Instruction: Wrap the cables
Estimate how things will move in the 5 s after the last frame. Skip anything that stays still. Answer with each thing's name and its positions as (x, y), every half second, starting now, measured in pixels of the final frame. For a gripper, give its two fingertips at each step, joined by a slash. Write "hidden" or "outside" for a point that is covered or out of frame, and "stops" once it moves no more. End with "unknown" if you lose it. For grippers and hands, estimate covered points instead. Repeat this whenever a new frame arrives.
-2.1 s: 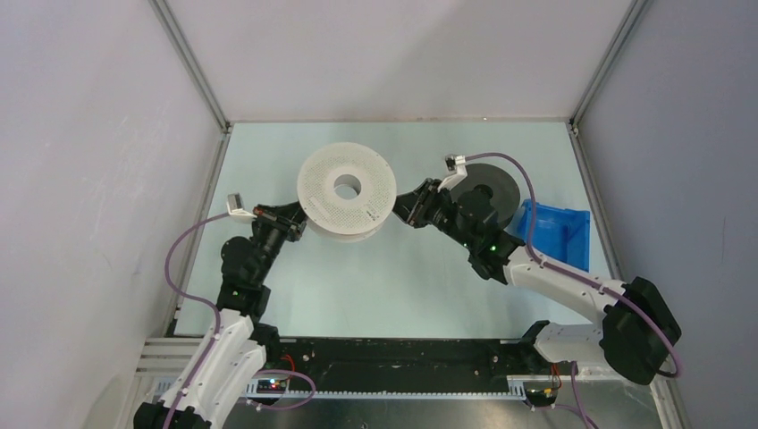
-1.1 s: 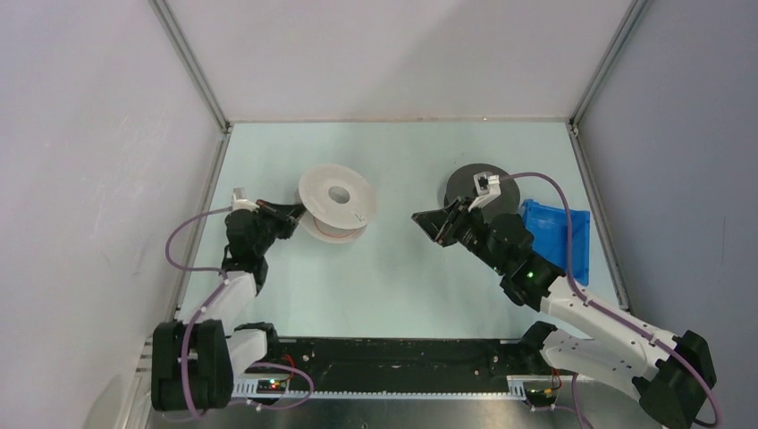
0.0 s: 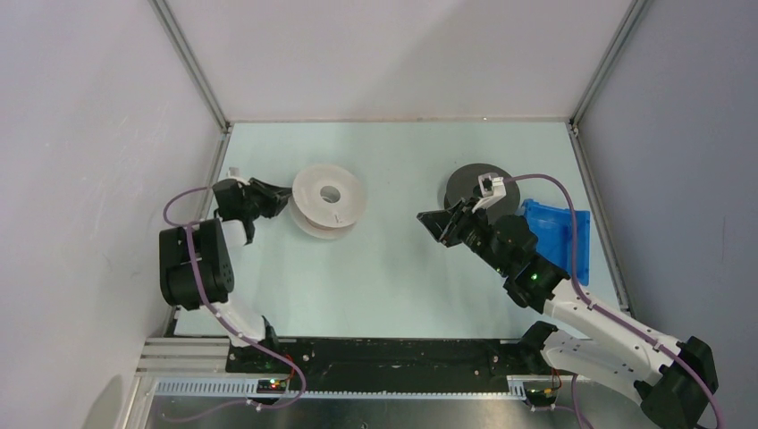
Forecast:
robot's left gripper: (292, 193)/(293, 190) (282, 189)/(284, 185) (263, 175)/(266, 170) (312, 194)/(328, 194) (317, 221)/(341, 223) (317, 221)/(340, 223) (316, 222)/(340, 224) (316, 222)/(340, 224) (316, 222)/(340, 224) (325, 226)/(348, 230) (332, 228)/(354, 236)
robot's right gripper: (420, 214)/(423, 213) (423, 213)/(426, 212) (446, 215)/(451, 216) (508, 223)/(513, 226) (553, 223)/(558, 231) (555, 205)/(559, 217) (555, 202)/(558, 214) (556, 201)/(559, 212) (576, 165)/(589, 167) (568, 196)/(579, 190) (553, 210)/(561, 202)

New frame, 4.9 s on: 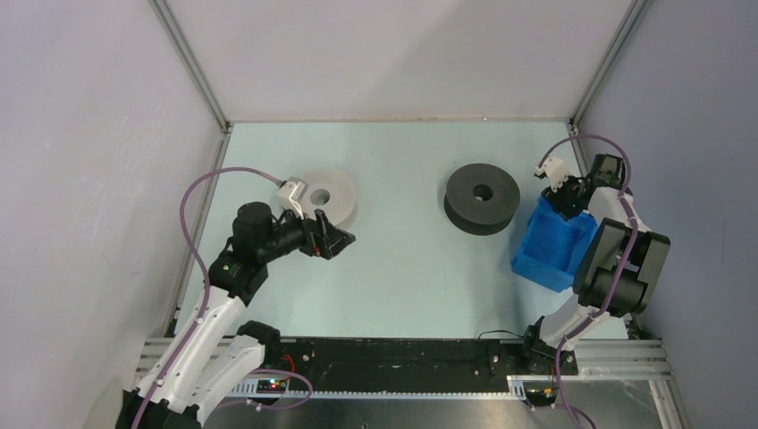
robot's right gripper: (554, 209)/(562, 201) (561, 213)/(569, 203) (565, 213)/(569, 207) (564, 209)/(569, 203) (563, 207)/(568, 202) (565, 203)/(566, 201) (568, 198)/(568, 198) (575, 187)/(575, 187) (620, 120)/(620, 120) (617, 107)/(636, 104) (594, 164)/(615, 166)

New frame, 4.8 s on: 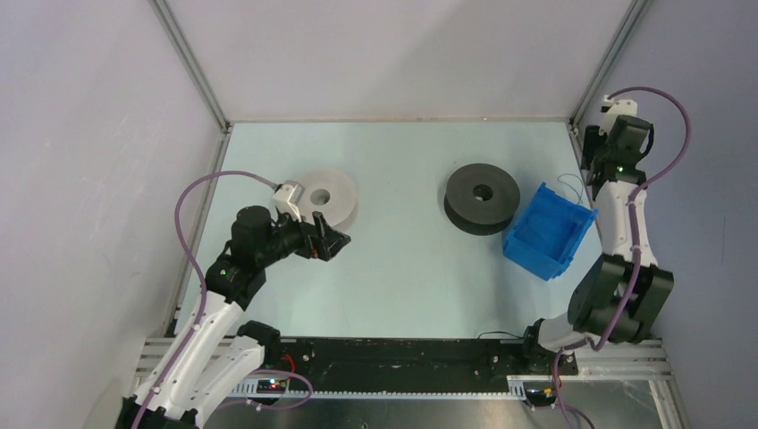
black spool: (482, 199) (482, 199) (482, 199) (482, 199) (482, 199) (482, 199) (482, 199) (482, 199) (482, 199) (466, 193) (421, 195)
thin blue cable: (574, 188) (574, 188) (580, 185) (585, 120) (524, 102) (430, 217) (429, 262) (434, 269) (440, 275) stops
robot's left gripper: (324, 230)/(349, 237) (325, 231)/(349, 238) (323, 232)/(348, 238) (318, 230)/(344, 234) (315, 229)/(340, 232) (321, 233)/(344, 233) (369, 202)/(390, 202) (424, 192)/(441, 191) (447, 202)/(459, 197) (456, 195)/(456, 195) (409, 182)/(409, 182)
robot's right gripper: (594, 156)/(616, 156) (575, 182)/(593, 185) (587, 194)/(587, 194) (627, 101)/(627, 101) (564, 46)/(564, 46) (437, 186)/(437, 186) (438, 237)/(438, 237) (458, 253)/(458, 253) stops

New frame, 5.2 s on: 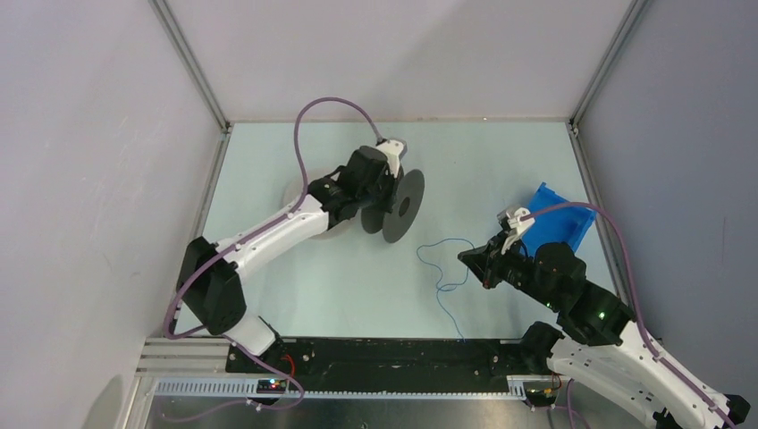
black spool: (393, 203) (392, 207) (392, 209) (394, 206) (398, 201) (401, 198) (406, 194) (407, 194) (406, 195) (399, 201) (389, 208)
thin blue cable: (444, 276) (445, 267) (456, 253) stops
robot's left gripper: (396, 198)/(396, 198) (391, 210)/(394, 212) (388, 210)/(400, 215) (363, 191)/(380, 196) (410, 225)/(422, 237) (431, 260)/(437, 275) (412, 176)/(426, 190) (411, 173)/(424, 187) (411, 194)/(411, 194) (382, 205)/(382, 205) (378, 212)/(379, 215)
robot's right gripper: (459, 254)/(459, 254) (460, 250)/(460, 250) (481, 226)/(481, 226) (481, 232)/(482, 232) stops

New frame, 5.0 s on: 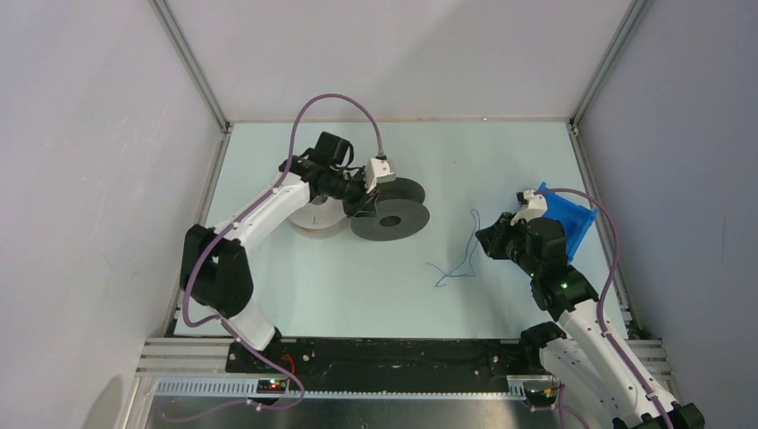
thin blue cable: (458, 252) (452, 244) (443, 243) (441, 242) (441, 242) (439, 244) stops
robot's left gripper: (378, 212)/(379, 215) (374, 204)/(378, 221) (368, 179)/(376, 201) (329, 164)/(353, 183) (304, 174)/(338, 188) (342, 193)/(362, 215) (392, 231)/(395, 262) (407, 254)/(407, 255) (422, 241)/(422, 241) (417, 239)/(417, 239) (415, 238)/(415, 238)
robot's right gripper: (478, 232)/(479, 232) (478, 232)/(479, 233) (451, 255)/(455, 254) (457, 253)/(464, 252) (458, 255)/(460, 255) (452, 231)/(452, 231) (444, 243)/(444, 243) (444, 244)/(444, 244) (449, 240)/(457, 234) (434, 234)/(443, 216) (428, 226)/(428, 226)

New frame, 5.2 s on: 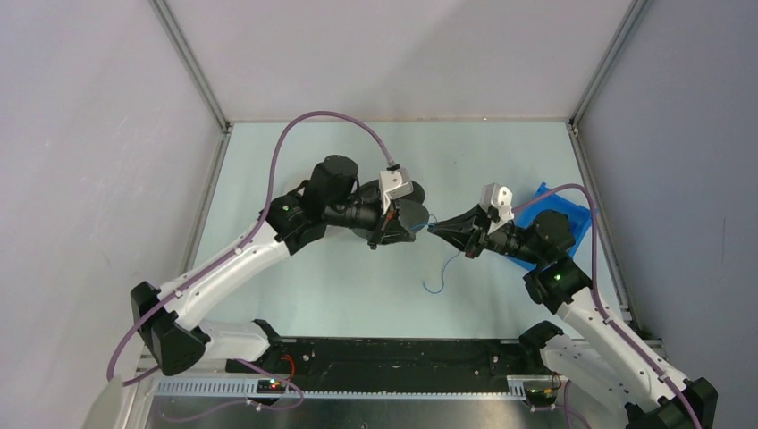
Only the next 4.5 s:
robot's left gripper: (415, 237)/(415, 237) (397, 212)/(404, 229) (391, 189)/(394, 198) (422, 225)/(423, 230) (426, 236)/(426, 236) (415, 221)/(419, 233) (361, 154)/(374, 170) (368, 162)/(377, 176) (371, 180)/(377, 192) (366, 174)/(374, 182)
robot's right gripper: (429, 226)/(429, 226) (435, 220)/(435, 220) (440, 224)/(440, 224) (428, 229)/(428, 229) (420, 223)/(420, 223) (434, 216)/(434, 216) (447, 219)/(447, 219) (452, 221)/(452, 221) (465, 210)/(465, 210) (466, 212)/(466, 212)

